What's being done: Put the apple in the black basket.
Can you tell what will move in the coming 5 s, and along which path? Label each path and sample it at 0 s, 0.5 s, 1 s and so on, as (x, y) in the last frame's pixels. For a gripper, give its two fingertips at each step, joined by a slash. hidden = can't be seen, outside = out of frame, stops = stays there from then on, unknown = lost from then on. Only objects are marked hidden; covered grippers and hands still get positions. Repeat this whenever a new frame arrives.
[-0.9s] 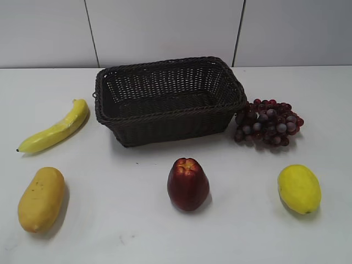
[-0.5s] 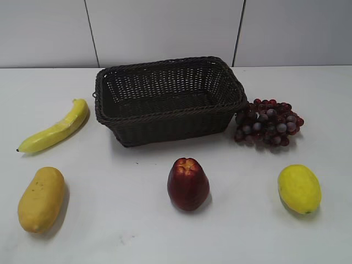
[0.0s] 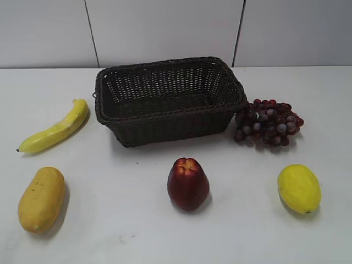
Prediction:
dark red apple: (188, 184) (188, 184) (188, 184) (188, 184) (188, 184) (188, 184) (186, 176) (159, 74) (166, 78) (168, 91) (168, 100)
robot's right gripper: outside outside (237, 126)/(268, 112) (180, 161)/(212, 141) (168, 175)/(199, 157) (174, 186)/(201, 170) (171, 175)/(198, 160) (145, 68)/(177, 57) (159, 60)/(186, 53) (157, 100)/(181, 91) (154, 83)/(181, 73)

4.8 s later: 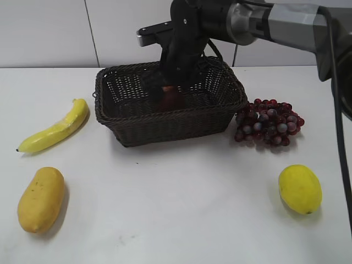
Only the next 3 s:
robot's right gripper: (155, 99)/(182, 89) (162, 29)/(194, 18) outside outside outside stops

